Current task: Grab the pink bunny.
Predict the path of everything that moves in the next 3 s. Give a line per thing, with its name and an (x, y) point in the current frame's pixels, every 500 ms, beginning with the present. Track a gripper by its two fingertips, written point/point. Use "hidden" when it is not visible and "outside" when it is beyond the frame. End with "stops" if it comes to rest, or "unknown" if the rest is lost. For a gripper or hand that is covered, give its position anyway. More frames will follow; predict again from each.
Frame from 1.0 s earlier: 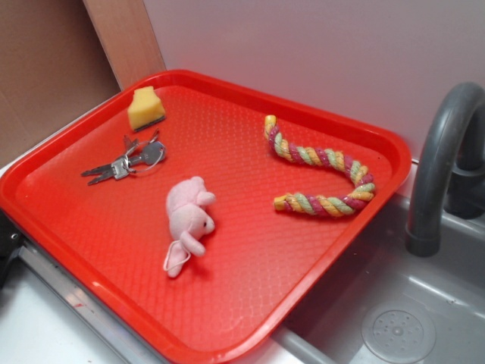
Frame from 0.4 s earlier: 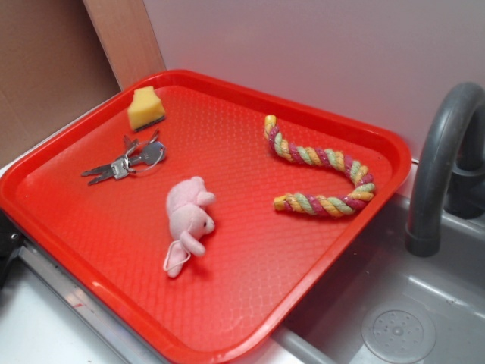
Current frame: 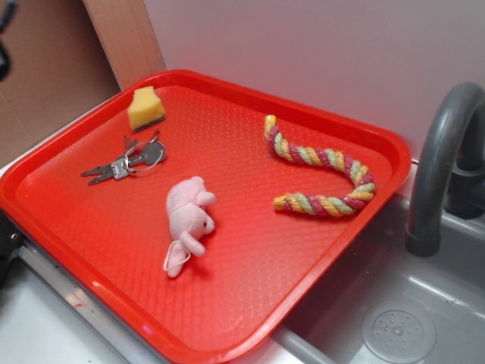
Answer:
pink plush bunny: (189, 221) (189, 221) (191, 222) (197, 224) (159, 176) (110, 116) (80, 80)
robot's right gripper: outside (63, 118)/(118, 112) (128, 176)/(188, 161) (180, 201)/(238, 195) (199, 222)/(246, 220) (147, 142)/(181, 149) (108, 63)/(131, 76)

